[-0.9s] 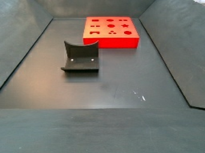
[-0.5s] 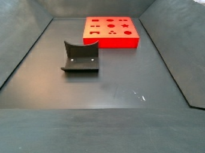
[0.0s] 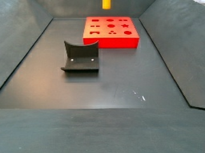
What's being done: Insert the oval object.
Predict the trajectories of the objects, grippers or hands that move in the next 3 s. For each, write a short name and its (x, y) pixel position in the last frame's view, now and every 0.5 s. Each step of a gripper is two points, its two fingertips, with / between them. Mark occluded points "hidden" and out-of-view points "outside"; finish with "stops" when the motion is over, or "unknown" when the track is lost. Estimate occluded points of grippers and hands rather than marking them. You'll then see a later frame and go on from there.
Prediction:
yellow oval peg: (107, 0) (107, 3) (111, 6) (111, 9) (111, 10) (111, 12) (111, 17)
robot gripper: outside outside (107, 2)/(115, 2) (108, 5)/(116, 5) (107, 6)/(116, 6) (107, 8)/(116, 8) (107, 14)/(115, 14)

